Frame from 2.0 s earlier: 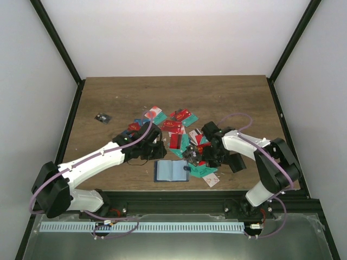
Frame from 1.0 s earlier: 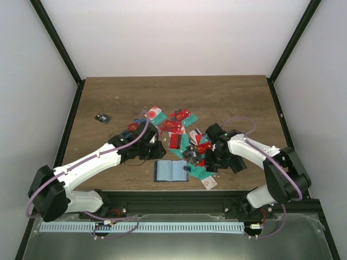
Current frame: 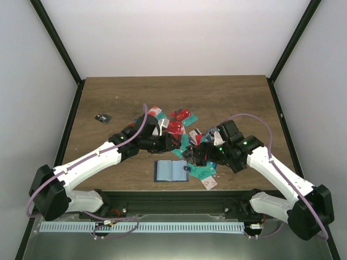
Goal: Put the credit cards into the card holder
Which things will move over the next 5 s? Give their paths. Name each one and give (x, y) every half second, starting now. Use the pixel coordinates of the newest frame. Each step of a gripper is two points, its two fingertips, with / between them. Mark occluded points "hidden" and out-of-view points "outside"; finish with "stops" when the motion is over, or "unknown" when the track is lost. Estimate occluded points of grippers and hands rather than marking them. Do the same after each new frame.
white patterned card: (209, 182) (209, 182) (209, 182) (209, 183) (210, 184) (210, 184) hidden hidden hidden (205, 132) (203, 130)
black VIP card: (193, 152) (193, 152) hidden hidden hidden hidden hidden hidden hidden (189, 141) (189, 141)
red card with black stripe: hidden (204, 157) (208, 158) (210, 162) (210, 165) (210, 165) (209, 164) (207, 162) (202, 161) (198, 160) (196, 159)
teal VIP card: (200, 172) (200, 172) (198, 172) (196, 171) (195, 171) stops
robot's left gripper: (176, 146)/(181, 145) (176, 149)/(181, 147) (194, 151)/(200, 150) (201, 160)/(206, 160) (204, 169)/(209, 169) (203, 169)/(209, 170) (202, 171)/(207, 171) (199, 171)/(204, 171) (194, 151)/(201, 151) (179, 143)/(189, 141) (188, 139)/(196, 136)
robot's right gripper: (194, 155)/(209, 159) (200, 169)/(216, 176) (206, 177)/(221, 187) (206, 184)/(220, 196) (206, 187)/(214, 196) (208, 188)/(211, 192) (209, 184)/(210, 185) (212, 173)/(212, 173) (211, 153)/(212, 153) (208, 145)/(208, 145) (200, 139)/(200, 139)

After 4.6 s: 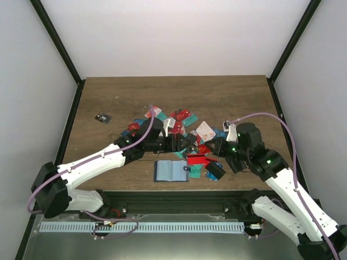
white patterned card: (205, 132) (202, 130) (198, 127) (194, 124) (187, 132) (184, 139) (185, 143) (186, 153) (183, 168) (180, 171) (178, 172)
robot's left gripper: (180, 145)/(191, 143) (190, 136)/(196, 133) (189, 131)/(191, 129) (194, 124)/(194, 124) (186, 128)/(186, 128) (185, 141)/(185, 141) (185, 144)/(186, 144) (159, 146)/(170, 145) (138, 160)/(148, 157) (142, 166)/(148, 165) (144, 169)/(150, 168)
robot's right gripper: (206, 143)/(206, 143) (200, 138)/(200, 138) (199, 135)/(199, 135) (196, 138)/(196, 138) (193, 141)/(198, 141) (192, 150)/(192, 149) (190, 150)/(190, 150) (190, 158)/(191, 158) (187, 173)/(187, 174) (183, 176)/(184, 176) (180, 175)/(180, 175)

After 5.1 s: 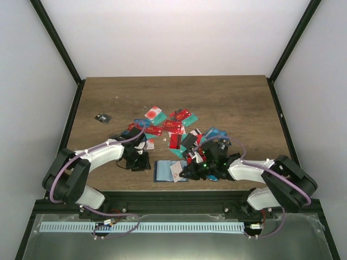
white patterned card: (177, 172) (175, 171) (173, 171) (172, 169) (171, 167) (167, 169) (165, 171) (166, 171) (164, 171) (162, 172) (161, 172)
robot's left gripper: (145, 169)/(150, 168) (147, 169)/(152, 168) (149, 169)/(154, 168) (150, 169)/(155, 168) (152, 172)/(156, 170) (154, 176)/(157, 174) (153, 177)/(156, 175) (153, 177)/(156, 175) stops
robot's right gripper: (180, 175)/(180, 176) (177, 174)/(177, 174) (176, 175)/(176, 175) (175, 173)/(175, 173) (174, 171)/(174, 171) (170, 174)/(170, 174) (166, 175)/(169, 177) (162, 174)/(172, 176) (155, 175)/(167, 176) stops

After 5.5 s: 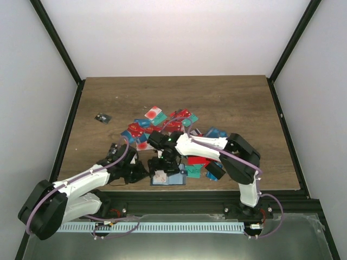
robot's left gripper: (146, 176)/(149, 174) (145, 171)/(148, 170) (151, 168)/(154, 166) (154, 168)/(157, 167) (156, 169)/(159, 167) (155, 168)/(158, 166) (145, 170)/(149, 169) (137, 173)/(142, 171) (144, 153)/(152, 151) (175, 135)/(180, 135) (184, 134)/(185, 133)
robot's right gripper: (150, 176)/(168, 175) (164, 176)/(181, 174) (165, 180)/(181, 180) (167, 179)/(183, 180) (167, 180)/(182, 180) (159, 176)/(173, 176) (147, 177)/(160, 177) (142, 173)/(157, 172) (174, 139)/(190, 142) (192, 140)/(204, 151) (187, 135)/(196, 146)

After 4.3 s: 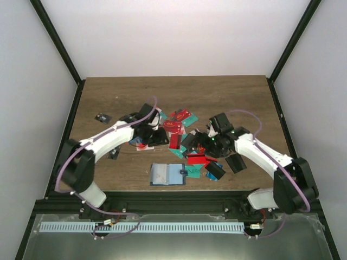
black VIP card: (189, 141) (189, 141) (189, 141) (190, 141) (189, 142) (196, 144) (197, 145) (198, 146) (200, 151) hidden hidden
red card with black stripe: (196, 159) (196, 159) (196, 159) (197, 161) (198, 161) (198, 161) (198, 161) (198, 161) (202, 165) (209, 166) (214, 165)
robot's left gripper: (162, 143)/(168, 142) (183, 132)/(185, 132) (183, 137)/(184, 136) (183, 138)/(184, 137) (183, 139)/(184, 139) (186, 145)/(187, 145) (186, 146)/(187, 145) (187, 137)/(189, 137) (192, 156)/(195, 157) (199, 169)/(202, 170) (201, 154)/(206, 156)
robot's right gripper: (189, 144)/(204, 152) (189, 137)/(198, 147) (186, 134)/(194, 145) (186, 134)/(194, 144) (187, 138)/(192, 146) (185, 131)/(189, 137) (191, 132)/(198, 138) (203, 144)/(214, 151) (200, 173)/(212, 184) (202, 179)/(212, 192) (206, 176)/(214, 191)

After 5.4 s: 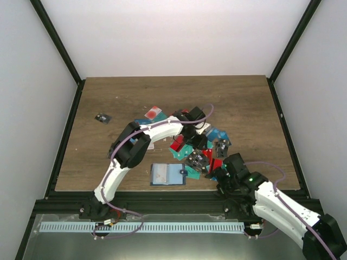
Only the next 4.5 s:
black VIP card: (200, 161) (203, 169) (205, 175) (205, 179) (206, 181) (205, 166) (197, 141) (187, 130) (183, 131) (182, 131)
black VIP card: (195, 161) (197, 170) (198, 178) (196, 184) (195, 190) stops
red card with black stripe: (215, 166) (216, 166) (217, 166) (217, 167) (218, 168) (222, 171) stops
robot's left gripper: (198, 146)/(205, 149) (198, 162)/(203, 166) (202, 172)/(207, 175) (200, 183)/(204, 184) (198, 175)/(202, 176) (195, 157)/(199, 157) (174, 133)/(179, 132) (173, 133)/(174, 132) (174, 128)/(174, 127) (177, 128)/(177, 128)
robot's right gripper: (206, 176)/(214, 192) (204, 176)/(212, 192) (202, 179)/(209, 192) (205, 186)/(208, 191) (205, 185)/(206, 187) (206, 167)/(206, 167) (198, 143)/(198, 143) (190, 133)/(190, 133) (187, 134)/(187, 134) (187, 134)/(187, 134)

